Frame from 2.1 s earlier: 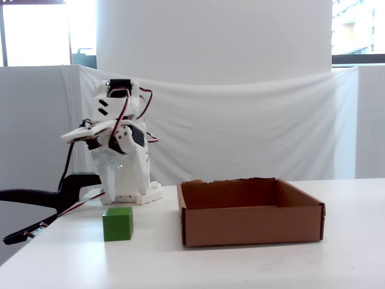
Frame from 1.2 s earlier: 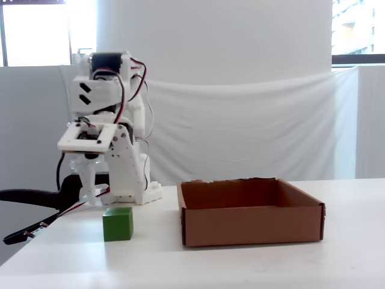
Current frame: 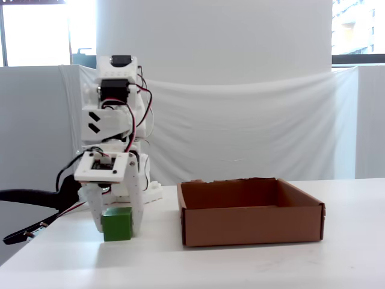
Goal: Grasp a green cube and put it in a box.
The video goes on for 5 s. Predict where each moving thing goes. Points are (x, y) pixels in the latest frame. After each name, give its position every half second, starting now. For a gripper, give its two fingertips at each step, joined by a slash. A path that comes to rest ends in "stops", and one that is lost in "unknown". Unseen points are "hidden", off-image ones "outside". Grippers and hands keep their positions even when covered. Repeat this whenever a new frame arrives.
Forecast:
green cube: (118, 224) (129, 235) (141, 245) (143, 247) (143, 247) (143, 247) (143, 247) (143, 248) (144, 248) (140, 214) (186, 165)
gripper: (109, 251)/(122, 250) (109, 252)/(118, 251) (117, 214)/(124, 214) (122, 217)/(142, 216) (131, 240)/(154, 237) (135, 254)/(160, 250) (136, 271)/(159, 266) (135, 279)/(146, 277) (135, 279)/(144, 276) (134, 241)/(141, 239) (178, 191)/(185, 190)

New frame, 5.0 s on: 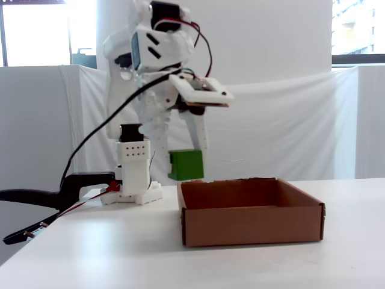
green cube: (186, 165) (197, 181) (209, 197) (216, 207) stops
gripper: (178, 191)/(185, 190) (209, 204)/(214, 203) (206, 226)/(215, 224) (204, 195)/(213, 193) (150, 193)/(156, 192) (132, 214)/(136, 213) (129, 228)/(133, 227) (125, 228)/(130, 227) (126, 229)/(135, 228) stops

